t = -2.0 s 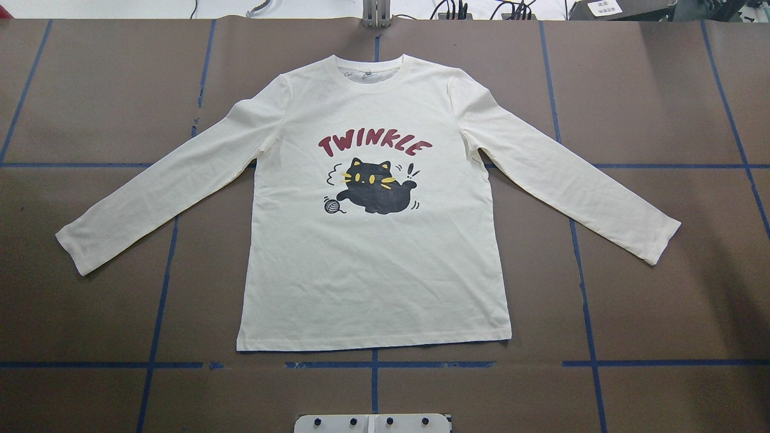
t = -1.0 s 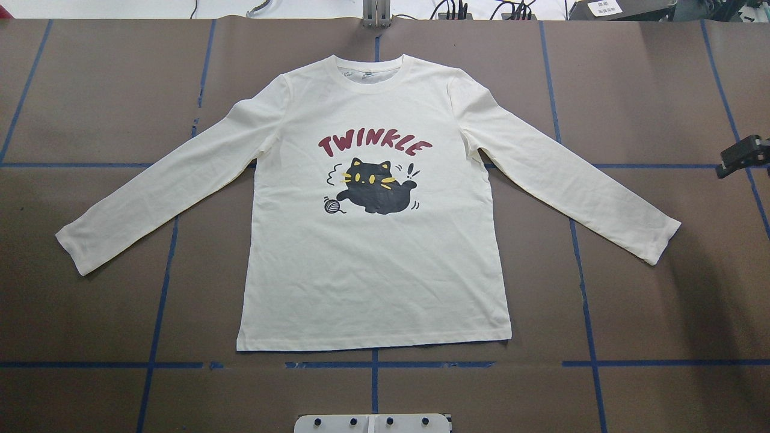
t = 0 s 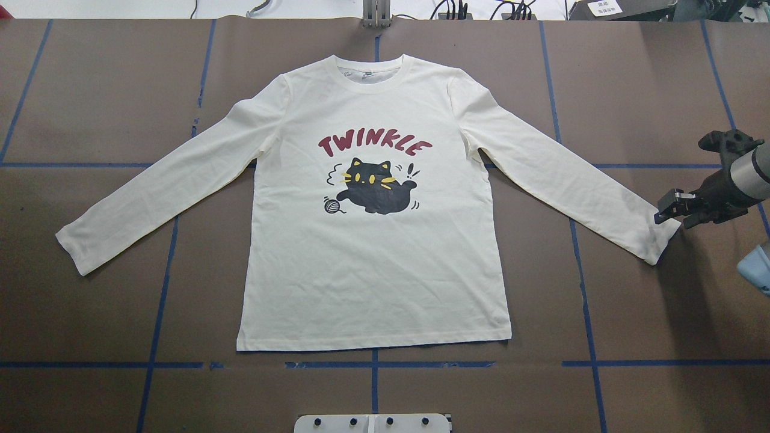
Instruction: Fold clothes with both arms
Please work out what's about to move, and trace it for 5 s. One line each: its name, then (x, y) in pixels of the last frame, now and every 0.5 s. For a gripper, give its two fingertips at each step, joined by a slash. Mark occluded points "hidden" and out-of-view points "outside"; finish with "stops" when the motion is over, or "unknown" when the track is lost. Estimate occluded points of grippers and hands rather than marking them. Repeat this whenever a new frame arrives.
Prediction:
white long-sleeve shirt: (372, 202) (372, 202) (372, 202) (372, 202) (371, 202) (366, 201) (354, 203) stops
robot's left gripper: outside outside outside outside outside outside outside outside outside (2, 170)/(42, 176) (40, 208)/(76, 211)
robot's right gripper: (654, 221)/(685, 225) (665, 228)/(675, 229) (663, 225)/(679, 228) (663, 222)/(683, 225) (660, 213)/(661, 213) (561, 177)/(561, 177) (378, 115)/(378, 115) (252, 157)/(253, 157) (231, 131)/(262, 145) (359, 101)/(401, 124) (497, 101)/(537, 120)

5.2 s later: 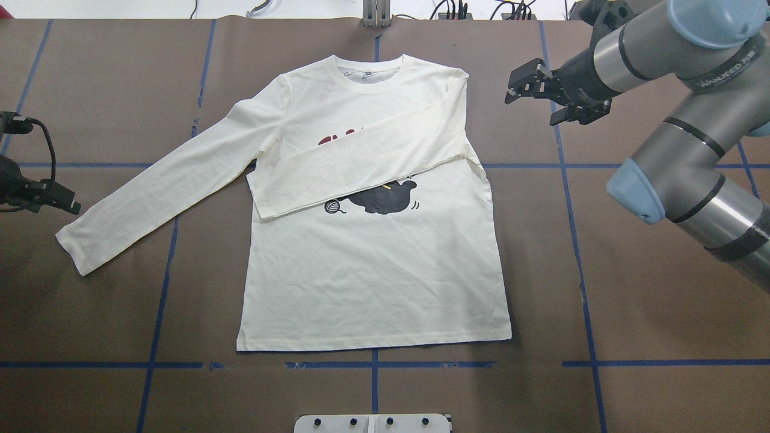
white long-sleeve shirt: (350, 206) (350, 206) (350, 206) (350, 206) (351, 206) (360, 205) (367, 206) (373, 207) stops
robot's left gripper: (42, 210)/(78, 212) (49, 225)/(81, 228) (53, 234)/(81, 236) (54, 238)/(76, 240) (86, 232)/(87, 232) (211, 174)/(212, 174) (423, 151)/(424, 150) (465, 170)/(482, 166) (396, 153)/(428, 142) (287, 188)/(317, 177) (263, 198)/(294, 188)
robot's right gripper: (513, 100)/(554, 120) (517, 97)/(558, 118) (516, 95)/(557, 117) (515, 92)/(556, 116) (519, 93)/(560, 117) (563, 92)/(603, 116) (607, 104)/(648, 123) (615, 112)/(656, 131) (564, 156)/(604, 174) (471, 262)/(509, 280) (471, 313)/(507, 329)

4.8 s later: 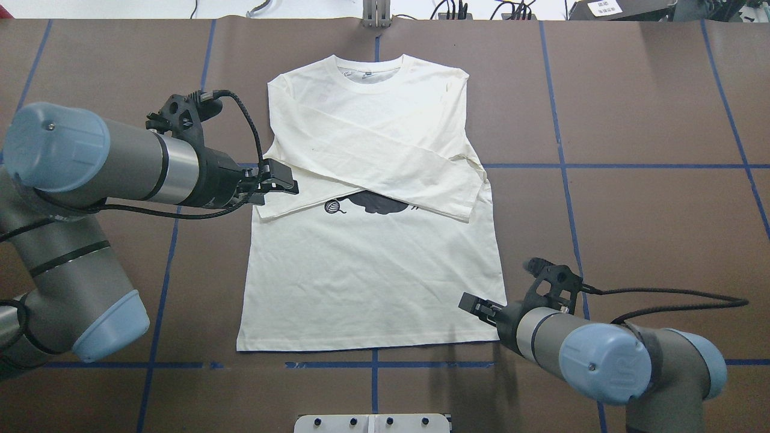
robot's left gripper: (266, 197)/(296, 187) (263, 199)/(294, 188) (265, 199)/(298, 188) (267, 201)/(300, 189) (277, 271)/(310, 256) (243, 326)/(278, 313) (225, 336)/(258, 325) (226, 342)/(256, 333) (227, 344)/(254, 335) (228, 346)/(253, 338) (238, 346)/(248, 343)
robot's right gripper: (465, 299)/(503, 316) (476, 319)/(511, 334) (486, 325)/(515, 337) (498, 334)/(499, 334) (486, 330)/(487, 330) stops

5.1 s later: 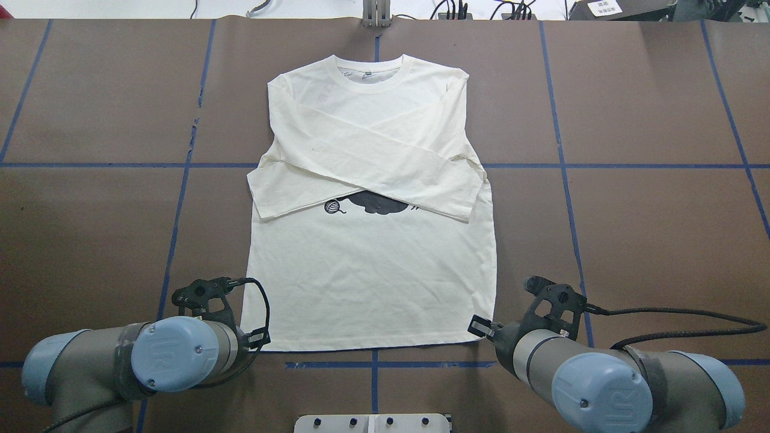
white long-sleeve shirt: (372, 207) (371, 190) (371, 174) (369, 157) (366, 141) (365, 135) stops
robot's left gripper: (241, 345)/(247, 343) (250, 345)/(250, 345) (243, 272)/(243, 272) (249, 142)/(250, 142) (248, 96)/(248, 96) (244, 91)/(244, 91) (235, 92)/(247, 88) (236, 76)/(250, 70) (234, 75)/(250, 68) (226, 83)/(243, 76) (227, 87)/(243, 80)
robot's right gripper: (486, 326)/(487, 326) (484, 322)/(485, 323) (484, 257)/(485, 257) (486, 142)/(487, 142) (475, 90)/(476, 91) (478, 86)/(479, 86) (462, 87)/(468, 89) (470, 100)/(488, 108) (488, 164)/(513, 177) (484, 175)/(508, 193) (475, 171)/(498, 190)

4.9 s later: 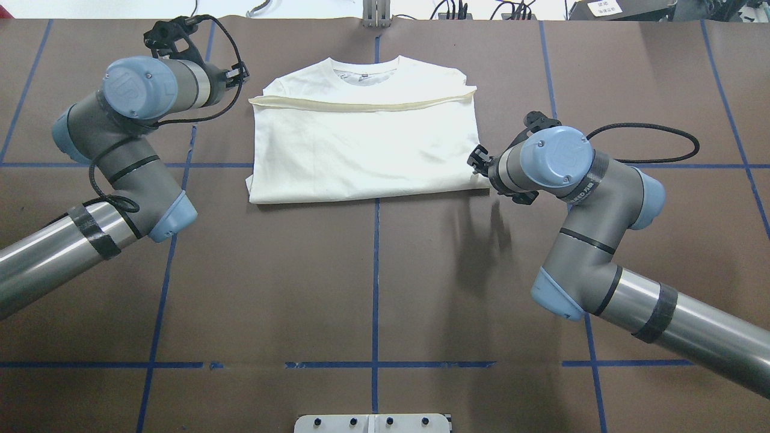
white long-sleeve shirt: (366, 133) (365, 133) (377, 151) (417, 207) (457, 262) (466, 274) (466, 274) (466, 274) (466, 274) (465, 274) (422, 249)
robot's left gripper: (227, 86)/(243, 80) (228, 88)/(244, 81) (230, 87)/(246, 80) (242, 86)/(259, 79) (284, 126)/(303, 115) (307, 180)/(338, 162) (315, 246)/(350, 219) (309, 261)/(342, 237) (310, 261)/(339, 240) (318, 252)/(331, 243) (303, 197)/(304, 196)
robot's right gripper: (476, 171)/(499, 190) (476, 170)/(494, 185) (482, 192)/(484, 193) (526, 311)/(527, 311) (504, 376)/(515, 381) (476, 277)/(514, 300) (480, 180)/(518, 207) (471, 162)/(509, 188) stops

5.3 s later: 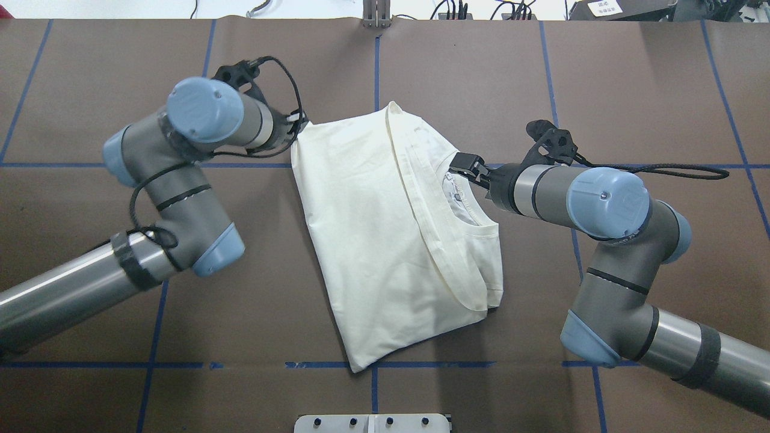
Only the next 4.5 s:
white long-sleeve shirt: (392, 232) (382, 214) (372, 195) (367, 185) stops
robot's left gripper: (295, 123)/(297, 122) (309, 71)/(311, 70) (294, 87)/(314, 74) (260, 111)/(296, 95) stops
robot's right gripper: (450, 169)/(483, 193) (436, 171)/(468, 196) (391, 177)/(428, 200) (362, 215)/(405, 224) (379, 243)/(418, 241) (393, 267)/(431, 262) (452, 269)/(490, 259) (427, 256)/(467, 260) (413, 247)/(444, 267) (412, 255)/(441, 276)

